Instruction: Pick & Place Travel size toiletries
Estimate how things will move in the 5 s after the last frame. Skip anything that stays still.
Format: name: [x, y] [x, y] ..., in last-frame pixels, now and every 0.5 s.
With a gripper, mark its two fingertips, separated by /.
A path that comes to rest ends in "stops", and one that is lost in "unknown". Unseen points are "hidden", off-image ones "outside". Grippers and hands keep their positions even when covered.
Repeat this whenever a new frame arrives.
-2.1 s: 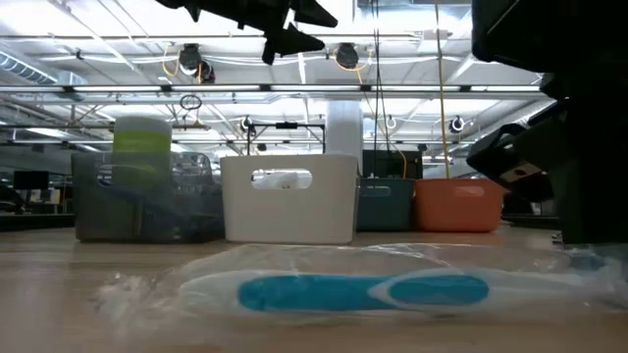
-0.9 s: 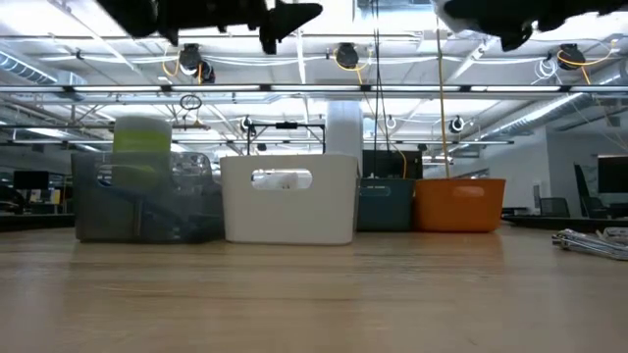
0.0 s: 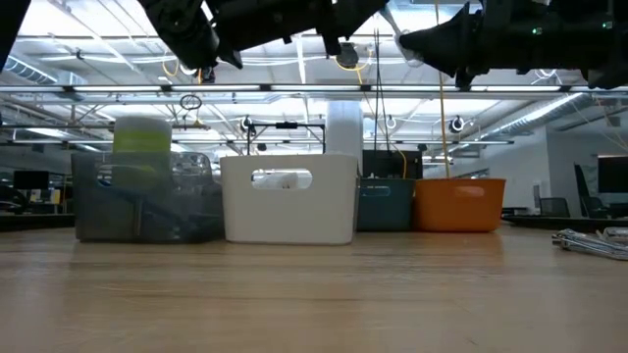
wrapped blue and white toothbrush: [378, 3] hidden [388, 0] [376, 0] [364, 21] [354, 86] [358, 130] [367, 176] hidden hidden hidden
robot's left gripper: outside outside [383, 3]/outside [385, 5]/outside outside [366, 104]/[366, 103] [364, 131]/[367, 127] [354, 144]/[371, 124] [362, 100]/[373, 67] [319, 63]/[329, 38] [303, 85]/[314, 59]
robot's right gripper: [402, 43]/[403, 47] [410, 11]/[410, 16] [406, 29]/[406, 33] [405, 35]/[405, 39] [403, 52]/[407, 64] [411, 40]/[414, 54] [410, 47]/[414, 59] [410, 47]/[414, 59] [412, 64]/[414, 72] [540, 139]/[512, 145] outside/[606, 216]

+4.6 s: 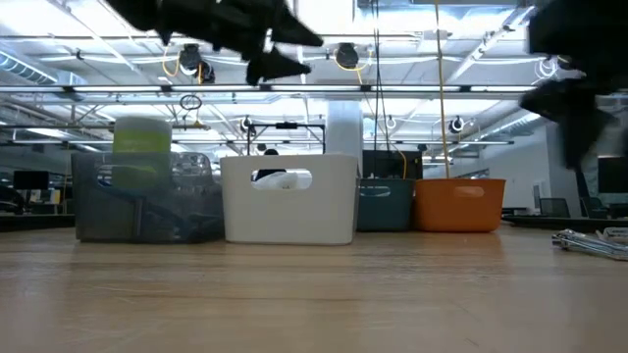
wrapped metal nail clipper: [618, 237] [618, 237] [616, 238] [612, 238] [601, 195] [564, 129] [521, 61] [499, 51] [470, 66] [444, 109] [447, 157]
silver nail clipper: [595, 245] [595, 245] [592, 245] [584, 245] [575, 245] stops
robot's left gripper: [315, 67]/[325, 42] [304, 83]/[315, 56] [305, 82]/[315, 55] [305, 82]/[315, 55] [305, 82]/[315, 55] [304, 80]/[312, 52] [216, 54]/[212, 32] [167, 84]/[160, 64] [166, 107]/[161, 88] stops
robot's right gripper: [592, 151]/[551, 159] outside/[612, 228] outside/[607, 243] outside/[620, 245] [601, 189]/[591, 191] [558, 134]/[552, 138] [512, 50]/[507, 55] [484, 45]/[480, 50] [458, 42]/[456, 47] [442, 113]/[444, 113] [442, 158]/[446, 158]

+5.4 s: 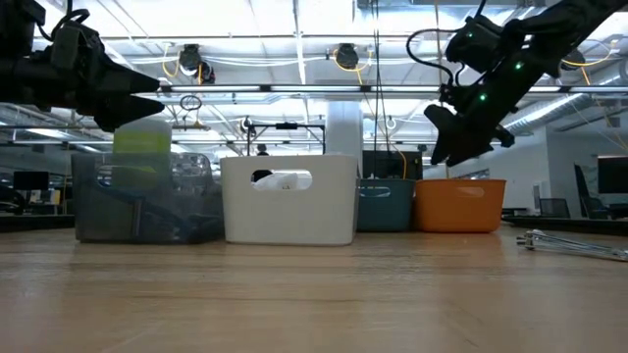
silver nail clipper: [573, 245] [573, 245] [573, 245] [572, 245] [572, 244] [553, 237] [493, 163] [456, 131] [455, 154] [468, 167] [468, 172]
robot's right gripper: [436, 161]/[449, 163] [428, 110]/[432, 124] [539, 155]/[540, 175] [566, 240]/[573, 252] [594, 273]/[598, 271] [570, 266]/[571, 266] [496, 175]/[496, 175] [446, 118]/[446, 118] [454, 151]/[455, 151] [463, 166]/[469, 166] [445, 162]/[458, 162]

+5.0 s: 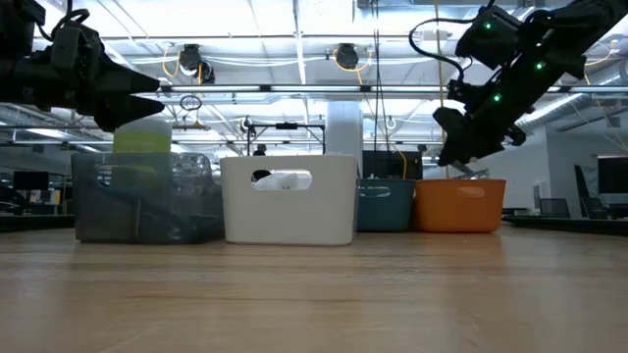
wrapped metal nail clipper: hidden hidden hidden hidden hidden hidden hidden hidden hidden [501, 82] [481, 102]
robot's right gripper: [445, 162]/[458, 162] [447, 163]/[460, 162] [413, 136]/[421, 142] outside outside outside outside outside outside [549, 100]/[549, 108] [425, 87]/[425, 93]

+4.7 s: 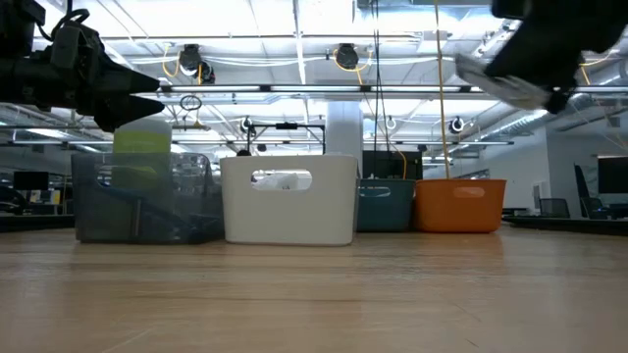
wrapped metal nail clipper: [501, 82] [468, 115] [435, 147] [444, 167] hidden hidden hidden hidden hidden hidden hidden
robot's right gripper: [491, 74]/[490, 82] [403, 103]/[405, 108] [411, 138]/[414, 139] [438, 161]/[444, 161] [435, 161]/[447, 161] [402, 134]/[407, 143] outside/[442, 22] outside outside outside outside

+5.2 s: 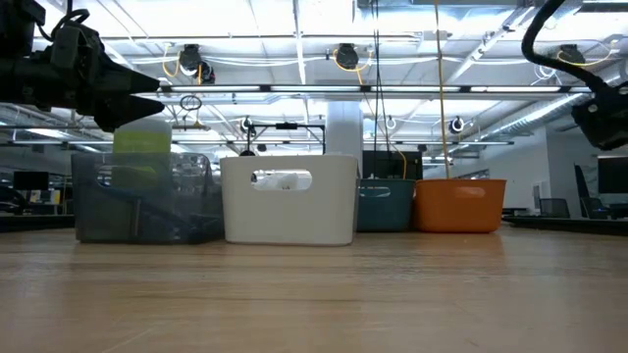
silver nail clipper: hidden hidden hidden hidden [522, 125] [422, 126] [415, 128] [446, 158] [465, 179] hidden hidden
robot's right gripper: outside outside outside outside [563, 140]/[565, 142] [415, 127]/[417, 130] [402, 118]/[405, 120] [452, 164]/[455, 165] [462, 179]/[470, 179] [442, 167]/[452, 170] [418, 57]/[414, 74]

